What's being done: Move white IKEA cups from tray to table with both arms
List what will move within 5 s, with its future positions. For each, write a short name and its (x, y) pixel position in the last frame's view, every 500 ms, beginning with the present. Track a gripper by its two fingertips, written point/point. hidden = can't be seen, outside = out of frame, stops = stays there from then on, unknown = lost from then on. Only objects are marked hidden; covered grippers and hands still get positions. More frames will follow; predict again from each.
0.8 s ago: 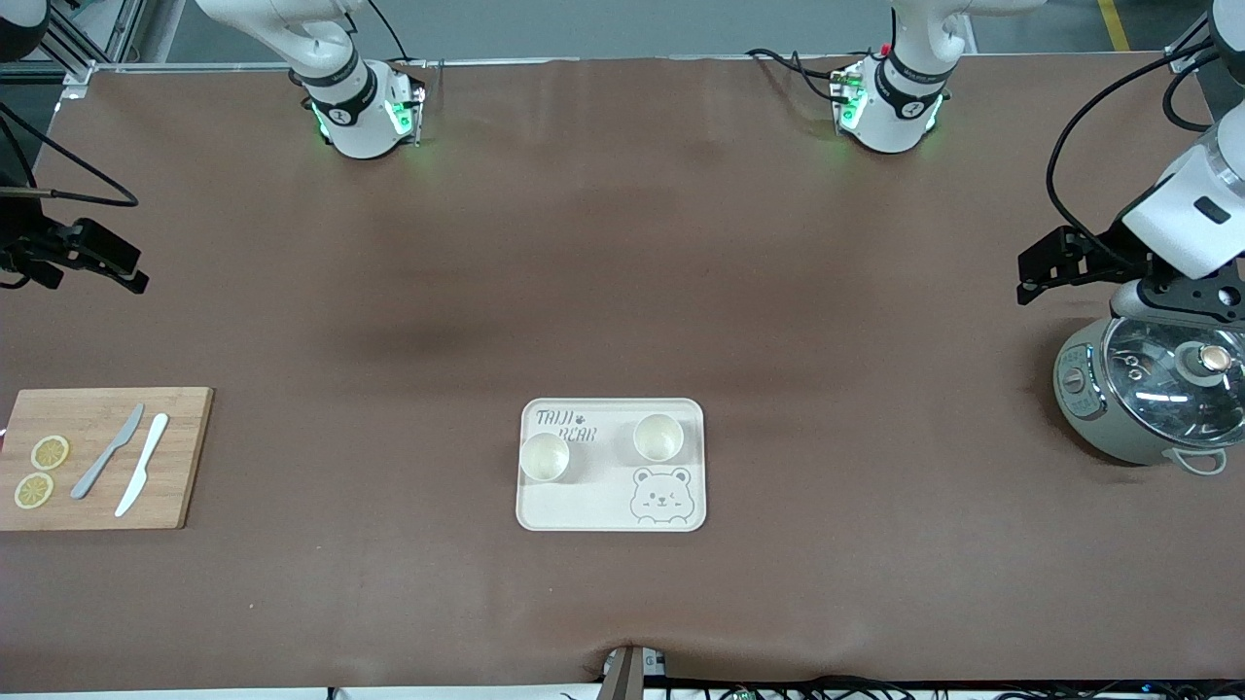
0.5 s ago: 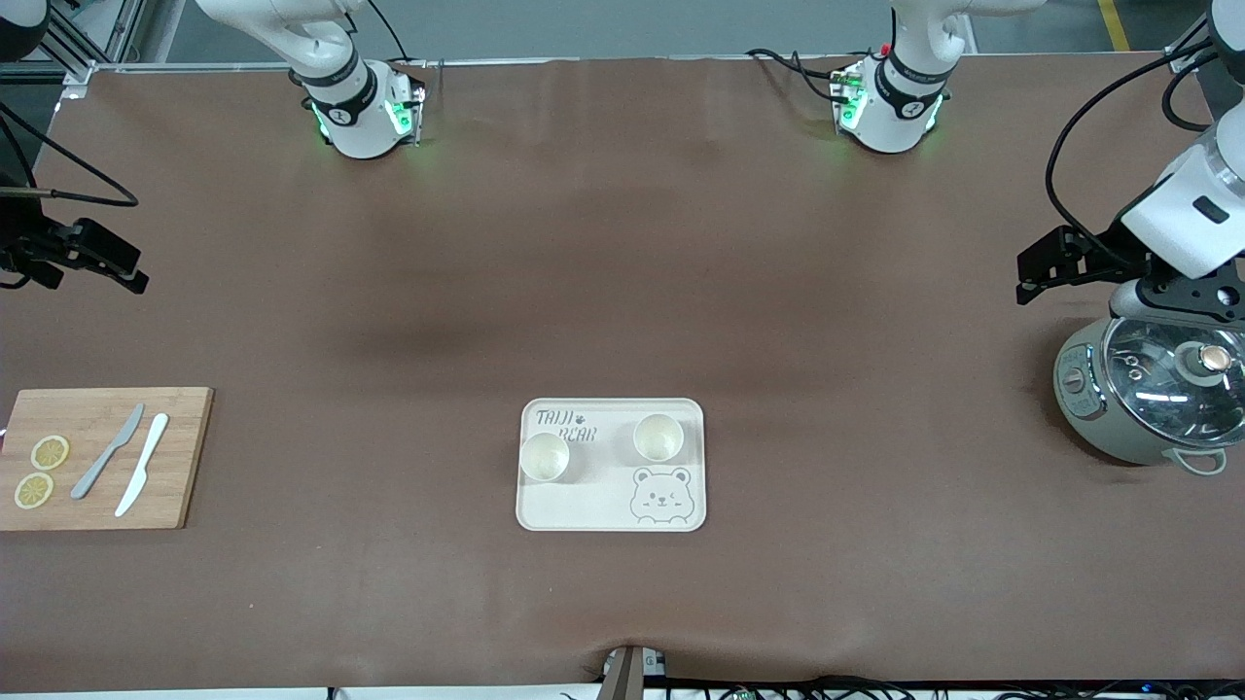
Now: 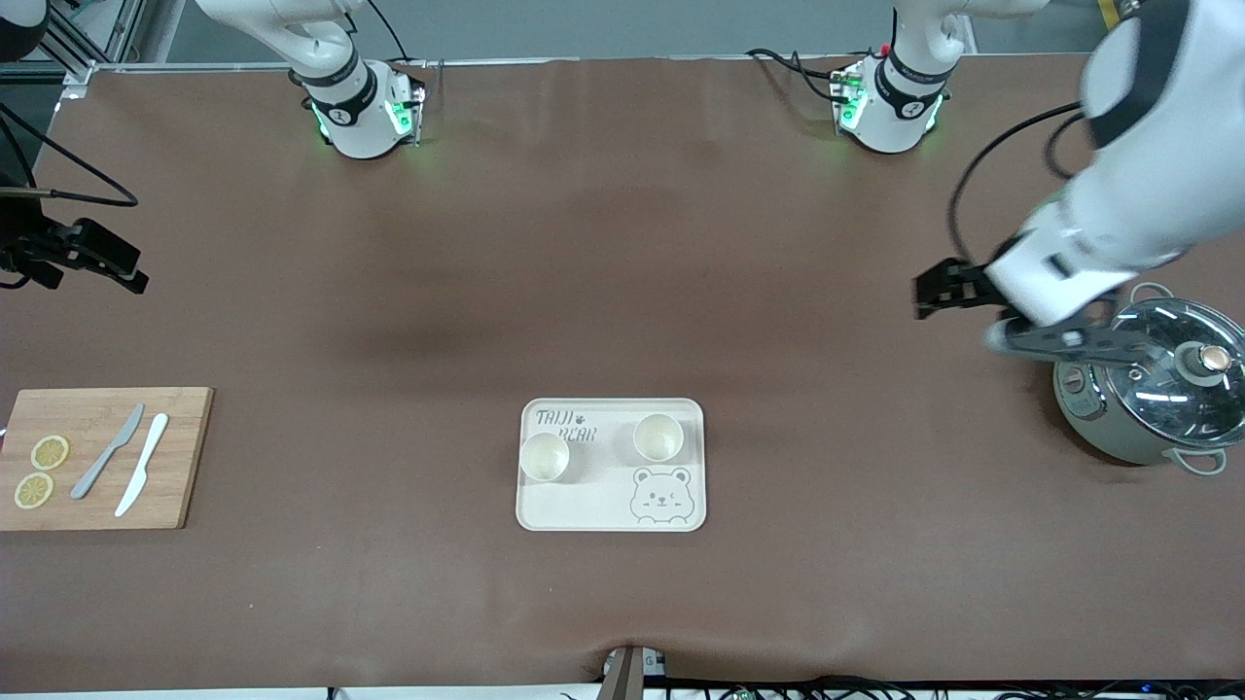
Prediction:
white cup: (657, 437) (657, 437) (657, 437) (657, 437) (657, 437) (657, 437) (657, 437) (657, 437) (734, 442) (895, 452) (934, 451)
robot's left gripper: (920, 313)/(996, 322) (773, 351)/(841, 358) (706, 418)/(764, 422) (679, 427)/(735, 432) (660, 424)/(715, 430) (651, 434)/(706, 440) (648, 442)/(702, 448) (667, 449)/(684, 450) (688, 451)/(690, 451) (919, 459)/(921, 460) (963, 465)/(965, 466)
robot's right gripper: (64, 283)/(142, 287) (64, 283)/(142, 287) (67, 286)/(145, 290) (160, 331)/(227, 332) (254, 385)/(308, 386) (324, 418)/(377, 421) (394, 444)/(446, 454) (451, 452)/(503, 466) (487, 449)/(537, 463) (497, 450)/(538, 460) (522, 454)/(524, 455)

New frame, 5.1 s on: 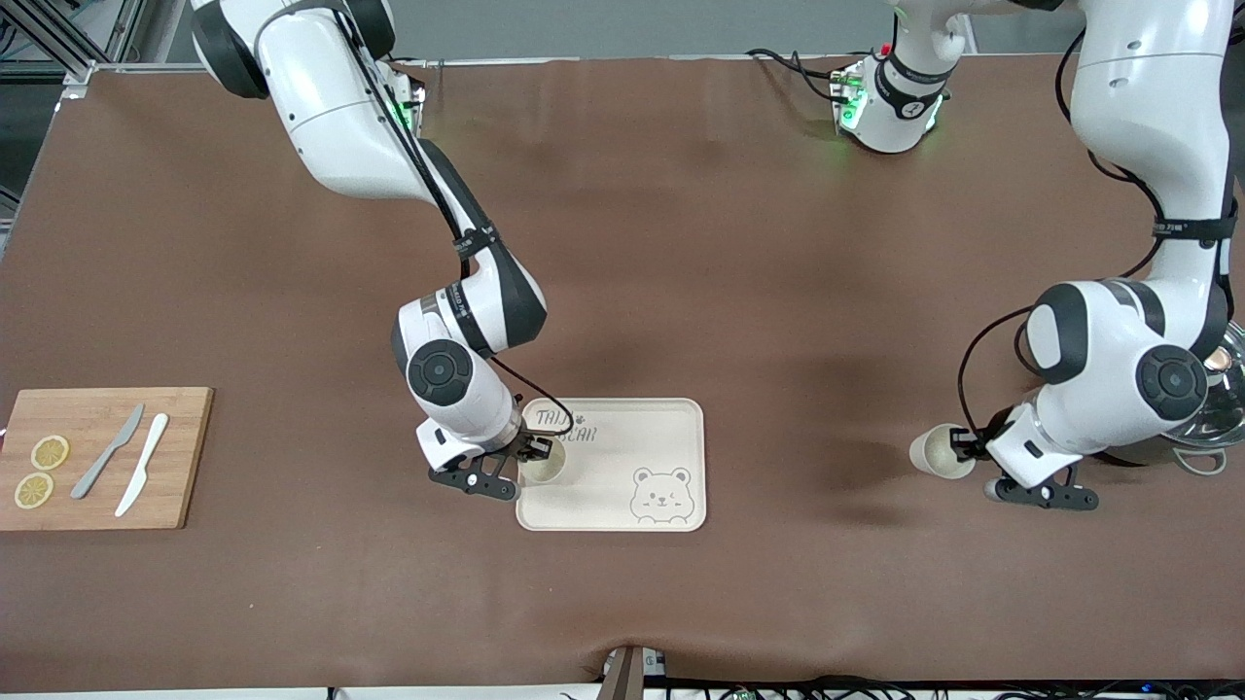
white cup: (545, 459) (490, 480) (435, 502) (380, 506) (325, 503) (271, 500) (275, 488) stops
white cup: (940, 451) (940, 422) (941, 393) stops
robot's left gripper: (961, 458)/(963, 459) (950, 423)/(952, 423) (959, 393)/(961, 393) (957, 395)/(959, 395) (945, 398)/(954, 400) (927, 399)/(973, 406) (943, 395)/(996, 403) (947, 361)/(1008, 364) (980, 287)/(1057, 292) (987, 234)/(1073, 240) (1004, 226)/(1092, 236)
robot's right gripper: (523, 455)/(524, 455) (500, 469)/(501, 469) (419, 495)/(421, 495) (328, 514)/(329, 514) (259, 515)/(261, 514) (237, 505)/(239, 505) (247, 490)/(249, 490) (243, 486)/(270, 483) (213, 496)/(268, 488) (158, 487)/(220, 480) (101, 432)/(167, 433)

